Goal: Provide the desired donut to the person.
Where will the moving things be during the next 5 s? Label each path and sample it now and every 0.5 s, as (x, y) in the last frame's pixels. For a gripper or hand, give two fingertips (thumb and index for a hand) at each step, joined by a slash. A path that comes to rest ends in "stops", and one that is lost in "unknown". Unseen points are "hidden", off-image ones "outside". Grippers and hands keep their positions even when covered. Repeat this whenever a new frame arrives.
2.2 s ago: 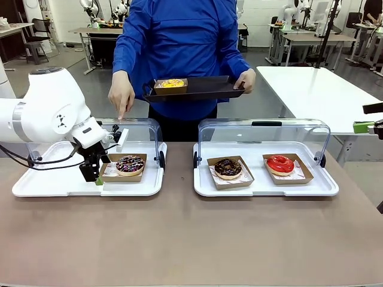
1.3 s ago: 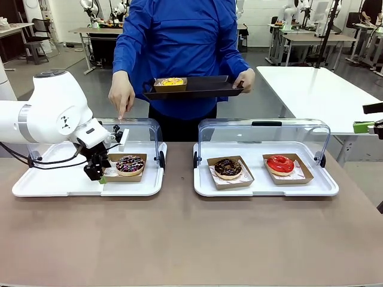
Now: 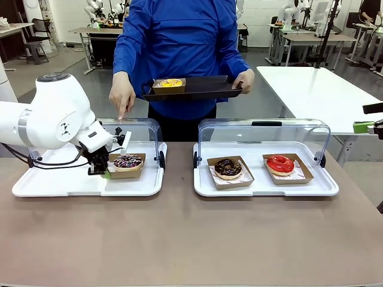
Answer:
colorful sprinkled chocolate donut in paper box: (124, 165) (110, 167) (89, 141) (74, 140) (68, 141) (68, 141) (68, 141) (68, 141) (68, 141) (70, 139) (72, 137)
yellow donut in paper box: (169, 86) (168, 86) (168, 86) (168, 87) (165, 89) (157, 90) (148, 100) (144, 103) stops
black serving tray: (191, 89) (190, 89) (190, 89) (189, 90) (186, 92) (179, 95) (171, 104) (168, 107) stops
hand on the left: (129, 111)/(120, 120) (128, 111)/(120, 120) (127, 111)/(120, 119) (131, 102)/(130, 109) (130, 95)/(135, 100) (123, 93)/(129, 97) (113, 98)/(120, 105) (108, 101)/(116, 110) stops
hand on the right: (232, 88)/(240, 92) (232, 88)/(239, 92) (231, 88)/(239, 92) (231, 90)/(239, 93) (231, 90)/(238, 95) (230, 89)/(235, 99) (229, 94)/(232, 107) (227, 96)/(230, 108) (228, 98)/(230, 109) stops
robot's left gripper: (108, 176)/(108, 176) (91, 182)/(91, 182) (68, 159)/(68, 159) (37, 161)/(37, 161) stops

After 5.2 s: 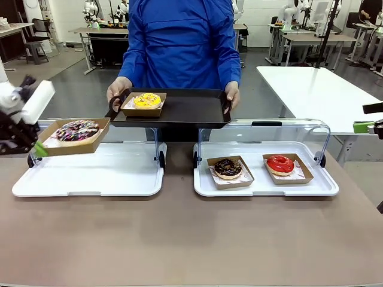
colorful sprinkled chocolate donut in paper box: (73, 136) (139, 108) (172, 98) (183, 101) (195, 105) (198, 106) (197, 107) (196, 106) (196, 103) (196, 100) (208, 96)
yellow donut in paper box: (144, 104) (144, 104) (144, 105) (144, 105) (144, 105) (144, 105) (144, 105) (144, 104) (146, 101) (147, 98) (162, 96)
black serving tray: (169, 108) (168, 109) (168, 109) (168, 109) (168, 109) (167, 109) (167, 109) (167, 108) (168, 105) (169, 102) (185, 99)
hand on the left: (110, 102)/(117, 111) (110, 102)/(116, 111) (109, 102)/(116, 111) (109, 102)/(116, 111) (109, 102)/(116, 111) (109, 102)/(116, 111) (109, 103)/(116, 111) (110, 102)/(117, 110) (112, 100)/(119, 107) (115, 97)/(122, 103) (133, 92)/(136, 102)
hand on the right: (229, 99)/(231, 109) (229, 99)/(231, 110) (229, 99)/(231, 111) (229, 99)/(231, 111) (229, 99)/(231, 111) (229, 99)/(231, 111) (228, 100)/(230, 111) (227, 99)/(229, 111) (225, 97)/(227, 108) (223, 95)/(226, 105) (232, 90)/(234, 99)
robot's left gripper: (43, 155)/(43, 155) (104, 116)/(104, 116) (166, 106)/(166, 106) (171, 99)/(171, 98) (182, 108)/(182, 108) (180, 116)/(183, 101) (177, 115)/(180, 100) stops

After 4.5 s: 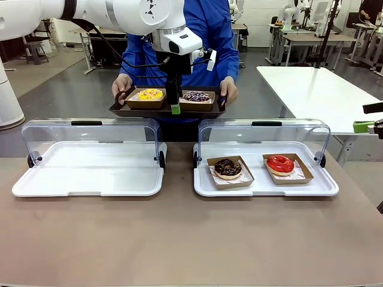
colorful sprinkled chocolate donut in paper box: (196, 100) (208, 96) (241, 88) (280, 80) (296, 90) (307, 99) (317, 100) (322, 100) stops
yellow donut in paper box: (147, 98) (162, 96) (203, 94) (268, 89) (300, 101) (319, 111) (331, 114) (336, 113) stops
black serving tray: (169, 102) (185, 99) (222, 94) (274, 88) (298, 99) (314, 108) (325, 109) (329, 109) stops
hand on the left: (115, 97)/(122, 103) (133, 92)/(136, 102) (179, 89)/(183, 100) (261, 96)/(257, 102) (301, 109)/(293, 113) (319, 117)/(312, 120) (326, 119)/(321, 122) (316, 118)/(316, 124) (274, 118)/(269, 123) (256, 118)/(252, 125) (249, 125)/(244, 132)
hand on the right: (223, 95)/(226, 105) (232, 90)/(234, 99) (255, 81)/(257, 85) (279, 71)/(278, 74) (288, 80)/(284, 85) (294, 89)/(291, 93) (301, 87)/(300, 92) (295, 85)/(295, 93) (263, 97)/(263, 105) outside outside
robot's left gripper: (177, 113)/(180, 98) (177, 113)/(180, 98) (177, 113)/(180, 98) (168, 112)/(169, 98) (116, 123)/(112, 107) (60, 139)/(55, 122) (51, 143)/(49, 125) (44, 139)/(40, 122) (33, 135)/(29, 118) (25, 125)/(18, 107) (26, 121)/(19, 103)

